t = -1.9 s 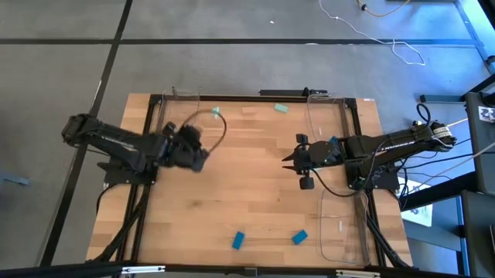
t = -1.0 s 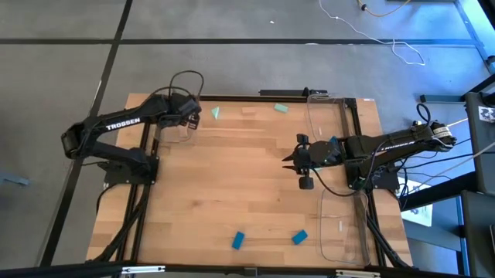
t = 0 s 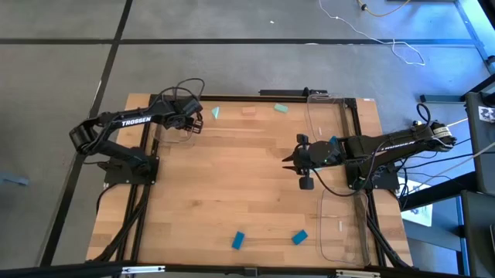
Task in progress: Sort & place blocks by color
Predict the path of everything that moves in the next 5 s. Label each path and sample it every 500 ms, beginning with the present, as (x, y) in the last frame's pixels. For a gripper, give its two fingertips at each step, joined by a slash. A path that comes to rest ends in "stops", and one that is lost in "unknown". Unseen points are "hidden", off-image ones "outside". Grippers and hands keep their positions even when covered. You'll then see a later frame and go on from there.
robot's left gripper: (182, 122)/(188, 124) (184, 122)/(190, 124) (186, 125)/(192, 128) (187, 121)/(193, 124) (198, 133)/(202, 139) (203, 159)/(204, 166) (201, 169)/(201, 177) (201, 173)/(202, 181) stops
robot's right gripper: (283, 168)/(282, 162) (283, 168)/(282, 162) (283, 168)/(282, 162) (282, 167)/(281, 162) (286, 182)/(285, 177) (286, 174)/(286, 169) (286, 173)/(286, 171) (285, 172)/(285, 169) (286, 173)/(286, 172) (285, 173)/(286, 164) (289, 183)/(288, 173)

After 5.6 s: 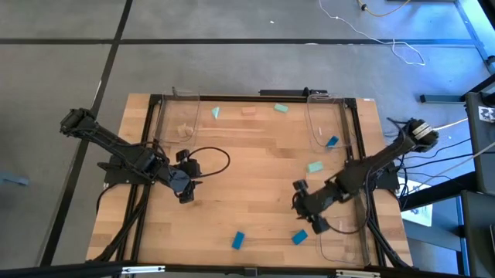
robot's right gripper: (297, 220)/(293, 211) (298, 241)/(294, 231) (296, 244)/(292, 235) (291, 245)/(287, 235) (272, 237)/(270, 227) (286, 250)/(283, 240) (293, 247)/(290, 237) (299, 247)/(296, 237) (299, 242)/(296, 232) (297, 241)/(293, 231) (303, 241)/(299, 231)

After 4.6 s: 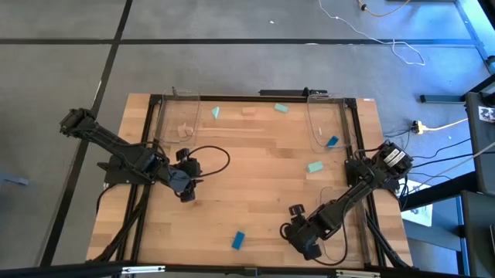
robot's right gripper: (296, 241)/(293, 231) (304, 241)/(299, 232) (305, 240)/(301, 231) (305, 239)/(301, 230) (305, 237)/(301, 231) (296, 239)/(293, 232) (288, 214)/(288, 207) (291, 175)/(295, 169) (293, 143)/(297, 137) (325, 124)/(331, 121) (316, 129)/(322, 127)

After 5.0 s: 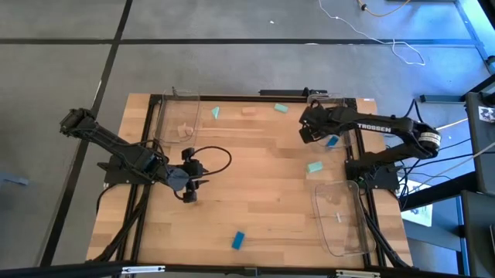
blue rectangular block: hidden hidden (319, 138) hidden hidden (296, 146) (299, 144) hidden hidden hidden (310, 140)
blue block: (332, 142) (332, 142) (330, 143) (310, 151) (309, 152) (309, 152) (314, 148) (323, 144) stops
clear plastic container: (329, 122) (329, 122) (328, 122) (312, 130) (311, 130) (312, 129) (316, 126) (322, 124) stops
robot's right gripper: (316, 129)/(322, 127) (316, 131)/(322, 129) (313, 131)/(320, 128) (292, 140)/(296, 135) (279, 137)/(283, 131) (278, 141)/(283, 135) (283, 136)/(288, 131) (294, 130)/(299, 125) (297, 124)/(303, 119) (285, 128)/(290, 123) (293, 119)/(299, 114)

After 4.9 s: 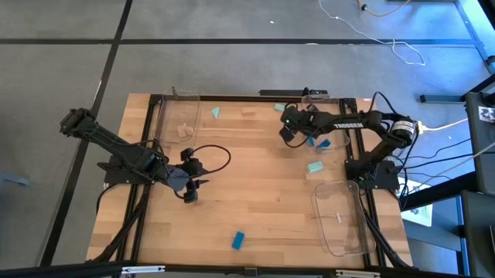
robot's left gripper: (209, 173)/(209, 180) (209, 172)/(209, 180) (208, 176)/(208, 184) (205, 184)/(205, 192) (206, 194)/(204, 202) (205, 208)/(203, 216) (200, 214)/(198, 223) stops
robot's right gripper: (291, 121)/(297, 117) (290, 120)/(296, 115) (271, 158)/(271, 150) (274, 214)/(271, 205) (263, 222)/(259, 212) (248, 233)/(242, 225) (241, 243)/(235, 237) (236, 241)/(234, 239) (235, 245)/(229, 238) (240, 244)/(232, 237) (243, 247)/(235, 241)

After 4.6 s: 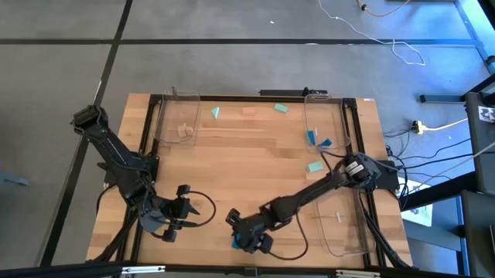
blue rectangular block: (238, 240) (238, 240) (238, 240) (237, 240) (236, 240) (236, 240) (236, 240) (235, 240) (233, 238) (233, 230) (241, 208)
robot's right gripper: (240, 243)/(232, 236) (242, 247)/(234, 241) (241, 243)/(233, 237) (240, 242)/(232, 236) (238, 242)/(230, 237) (241, 246)/(232, 240) (240, 241)/(232, 237) (241, 240)/(233, 236) (238, 240)/(232, 235) (239, 228)/(234, 223) (251, 207)/(248, 201)

